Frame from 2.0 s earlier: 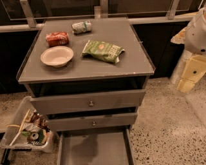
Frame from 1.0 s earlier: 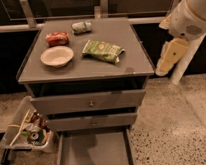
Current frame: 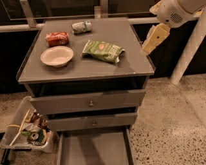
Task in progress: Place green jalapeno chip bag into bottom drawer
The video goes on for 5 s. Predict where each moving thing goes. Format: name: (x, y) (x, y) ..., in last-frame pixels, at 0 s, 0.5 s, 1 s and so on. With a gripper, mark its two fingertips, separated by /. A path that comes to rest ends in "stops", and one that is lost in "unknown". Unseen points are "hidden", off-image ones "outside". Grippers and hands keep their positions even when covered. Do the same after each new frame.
green jalapeno chip bag: (102, 51) (102, 51) (102, 51) (102, 51) (102, 51) (102, 51) (102, 51) (102, 51) (101, 51) (100, 49) (99, 48)
robot gripper: (143, 53)/(150, 10) (139, 53)/(148, 13) (131, 55)/(143, 21) (124, 57)/(134, 24) (117, 60)/(125, 28) (111, 61)/(118, 32) (107, 62)/(113, 34) (106, 63)/(112, 38) (105, 62)/(110, 41) (104, 59)/(108, 44) (105, 58)/(107, 45)

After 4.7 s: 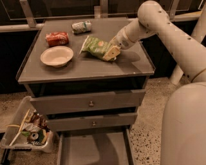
green jalapeno chip bag: (99, 49) (99, 48) (99, 47) (102, 51) (103, 54) (107, 62) (111, 73) (112, 86) (109, 100) (104, 103) (97, 114)
robot gripper: (105, 59)/(108, 44) (105, 57)/(107, 45) (105, 56)/(107, 46) (108, 59)/(110, 48) (110, 63)/(112, 51) (115, 72)/(117, 59) (118, 84)/(121, 70) (118, 98)/(122, 84) (116, 112)/(120, 99) (111, 116)/(115, 102) (104, 126)/(108, 113)

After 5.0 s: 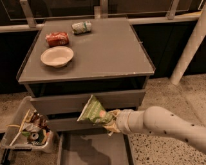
green jalapeno chip bag: (97, 114) (96, 122) (96, 126) (98, 128) (100, 131) (99, 132) (99, 136) (101, 139) (101, 140) (99, 142) (98, 142)
robot gripper: (104, 126)/(108, 113) (102, 134)/(106, 121) (102, 137)/(105, 124) (103, 138)/(105, 126) (105, 140)/(107, 128) (105, 140)/(106, 128) (105, 142)/(106, 131) (106, 145)/(107, 135) (105, 147)/(107, 137) (104, 148)/(105, 139) (102, 149)/(104, 140)

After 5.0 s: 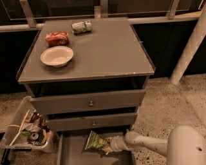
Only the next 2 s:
green jalapeno chip bag: (98, 142) (98, 145) (98, 146) (98, 146) (98, 149)
robot gripper: (102, 149)/(104, 140) (103, 152)/(105, 143) (103, 152)/(105, 143) (103, 153)/(105, 143) (101, 156)/(105, 142)

